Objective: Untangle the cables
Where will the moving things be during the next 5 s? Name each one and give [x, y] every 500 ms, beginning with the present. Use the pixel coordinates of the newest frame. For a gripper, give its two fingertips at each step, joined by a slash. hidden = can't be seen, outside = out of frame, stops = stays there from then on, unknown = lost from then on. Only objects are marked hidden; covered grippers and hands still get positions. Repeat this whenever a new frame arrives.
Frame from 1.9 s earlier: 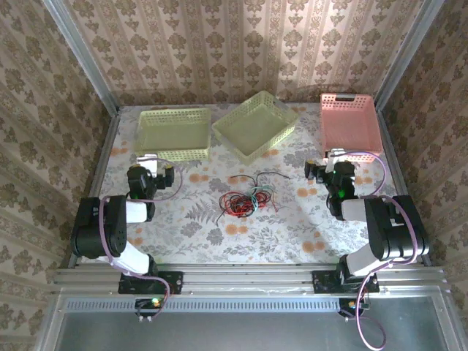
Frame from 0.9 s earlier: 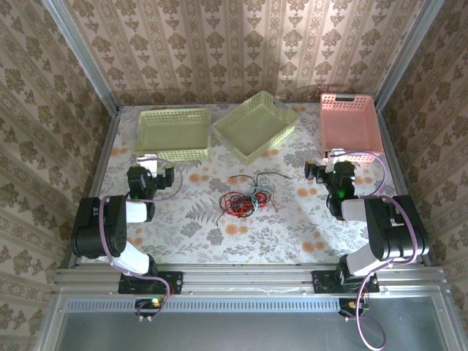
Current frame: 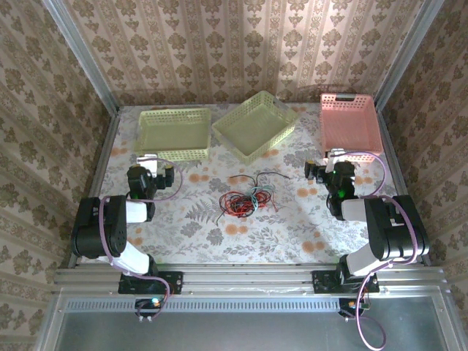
teal cable: [259, 195] [259, 195] [259, 195] [259, 195] [258, 195] [251, 196] [248, 191] [249, 184] [257, 186] [263, 191] [262, 189]
black cable: [252, 192] [252, 192] [252, 192] [252, 192] [250, 193] [242, 196] [241, 194] [241, 191] [245, 192] [250, 196] [252, 195]
red cable: [238, 204] [238, 204] [238, 204] [238, 204] [238, 204] [234, 204] [235, 200] [238, 194] [244, 195] [249, 199] [251, 198]
red cable: [244, 203] [244, 203] [244, 203] [244, 203] [243, 204] [236, 205] [234, 201] [234, 198] [240, 201] [246, 209] [248, 211]
robot's left gripper: [143, 166]/[168, 166] [142, 160]/[168, 162] [158, 157]/[176, 149] [156, 161]/[171, 147] [189, 153]/[210, 147] [196, 165]/[217, 162] [192, 167]/[215, 165] [191, 166]/[213, 165] [191, 166]/[213, 165] [194, 167]/[216, 166] [213, 181]/[232, 185]
robot's right gripper: [313, 160]/[338, 160] [312, 160]/[338, 160] [308, 154]/[316, 158] [270, 196]/[280, 194] [261, 195]/[268, 194] [249, 201]/[257, 200] [247, 198]/[247, 198] [253, 184]/[254, 184] [254, 176]/[255, 175] [266, 185]/[278, 184] [265, 183]/[271, 182]

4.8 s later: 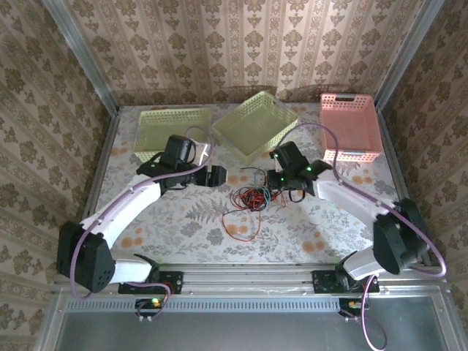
teal cable: [263, 189] [262, 189] [261, 187] [266, 188] [271, 191] [273, 193] [276, 195] stops
black cable: [254, 197] [254, 197] [253, 197] [255, 196] [259, 195] stops
red cable: [250, 198] [251, 198] [252, 197] [254, 196] [257, 195] stops
red cable: [248, 211] [248, 211] [249, 209] [252, 207] [254, 207] stops
robot's left gripper: [206, 173]/[225, 176] [222, 189]/[239, 194] stops
robot's right gripper: [271, 181]/[272, 180] [266, 190]/[270, 189] [264, 187]/[264, 187] [268, 187]/[268, 187] [278, 196]/[284, 195] [273, 175]/[275, 175] [273, 186]/[277, 185] [274, 189]/[280, 188] [280, 184]/[284, 183] [277, 191]/[281, 190] [273, 187]/[275, 187]

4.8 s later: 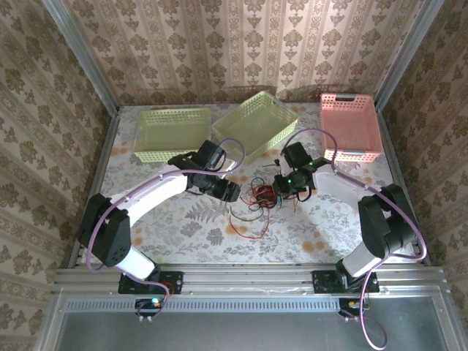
teal cable: [279, 197] [272, 198] [264, 199] [258, 187] [257, 148] [249, 185] [248, 154] [246, 122] [269, 92] [282, 48] [296, 97]
black cable: [265, 195] [258, 199] [251, 203] [249, 200] [265, 165] [251, 203] [253, 199] [256, 195] stops
black cable: [260, 197] [254, 201] [249, 205] [247, 205] [265, 167] [254, 202] [257, 197] [261, 192] [263, 188] stops
red cable: [263, 195] [256, 198] [249, 200] [248, 193] [260, 163] [246, 205] [243, 200] [240, 195] stops
red cable: [260, 207] [255, 209] [250, 210] [250, 205] [263, 166] [247, 205] [246, 200] [246, 195] stops
robot's left gripper: [222, 191]/[236, 196] [222, 190]/[236, 196] [221, 190]/[235, 196] [221, 190]/[236, 195] [222, 187]/[236, 192] [212, 175]/[228, 180] [208, 172]/[224, 176] [209, 172]/[225, 176] [200, 161]/[219, 164] [208, 144]/[227, 145] [210, 147]/[228, 148]
robot's right gripper: [277, 190]/[280, 189] [263, 182]/[265, 182] [262, 192]/[263, 192] [261, 160]/[262, 160] [261, 121]/[261, 120] [256, 153]/[256, 153] [263, 149]/[263, 149] [271, 80]/[271, 80] [290, 46]/[291, 46] outside [315, 62]/[316, 63]

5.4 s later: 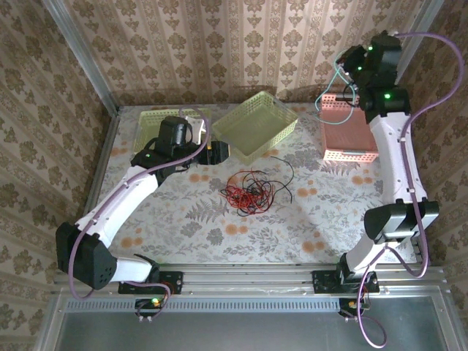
teal cable: [337, 94] [348, 106] [350, 121] [344, 133] stops
robot's left gripper: [210, 148]/[228, 149] [212, 151]/[229, 152] [214, 153]/[230, 153] [213, 153]/[230, 153] [208, 154]/[227, 154] [208, 154]/[226, 154] [216, 157]/[234, 159] [235, 178]/[252, 181] [230, 183]/[245, 185] [230, 184]/[244, 185] [230, 187]/[247, 188]
robot's right gripper: [352, 53]/[352, 53] [380, 55]/[380, 55] [373, 82]/[380, 90] [314, 109]/[324, 114] [276, 130]/[288, 136] [279, 134]/[289, 139] [266, 162]/[277, 164] [265, 199]/[276, 199] [268, 203]/[268, 203] [258, 196]/[267, 195] [259, 188]/[260, 188]

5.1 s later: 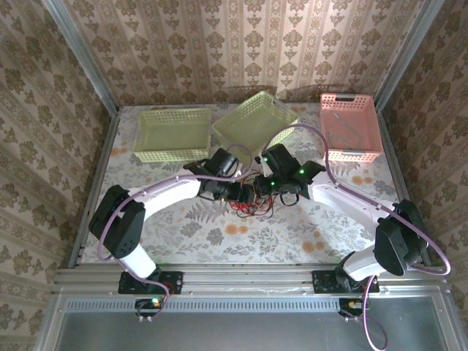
black cable: [257, 189] [266, 167] [281, 136] [282, 111] [265, 133] [252, 133] [244, 132] stops
black cable: [261, 194] [257, 194] [254, 195] [254, 195] [254, 195] [254, 195] [254, 195] [253, 196] [252, 198] [251, 198] [246, 199]
red cable: [245, 202] [239, 199] [235, 196] [234, 196] [232, 196] [232, 196] [232, 196] [232, 197] [232, 197] [229, 195] [224, 185]
red cable: [249, 202] [244, 198] [239, 195] [238, 195] [236, 196] [236, 196] [236, 196] [236, 197] [236, 197] [236, 197] [229, 197]
robot's left gripper: [233, 196]/[251, 198] [230, 208]/[231, 208] [220, 207]/[221, 207] [208, 201]/[227, 201] [184, 184]/[207, 182] [183, 192]/[205, 188] [189, 192]/[209, 189] [215, 198]/[229, 197] [219, 197]/[222, 197] [215, 189]/[216, 189] [220, 165]/[220, 165]
robot's right gripper: [258, 187]/[258, 187] [260, 161]/[261, 161] [286, 111]/[287, 111] [291, 89]/[292, 89] [266, 86]/[266, 86] [254, 82]/[257, 82] [254, 111]/[265, 112] [261, 190]/[269, 189] [249, 189]/[253, 189] [249, 182]/[255, 181] [245, 192]/[245, 192]

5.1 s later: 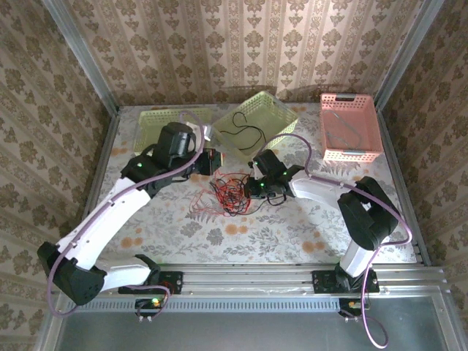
red cable: [222, 183] [203, 166] [184, 149] [165, 132] [176, 139] stops
red cable: [227, 197] [229, 196] [230, 196] [232, 196] [232, 196] [232, 196] [234, 197] [231, 190] [228, 184] [228, 187] [222, 184]
robot's left gripper: [221, 159]/[221, 159] [216, 131]/[216, 131] [193, 115]/[193, 115] [150, 114]/[151, 114] [147, 116]/[163, 107] [209, 181]/[225, 179] [225, 196]/[228, 196] [223, 184]/[223, 184] [205, 170]/[206, 170] [188, 167]/[189, 167] [190, 150]/[191, 150]
robot's right gripper: [247, 192]/[247, 192] [261, 185]/[266, 185] [275, 170]/[285, 170] [278, 171]/[288, 171] [282, 173]/[293, 173] [258, 182]/[268, 182] [255, 192]/[256, 192] [261, 180]/[262, 179] [283, 167]/[283, 167] [297, 197]/[297, 197] [292, 197]/[295, 198]

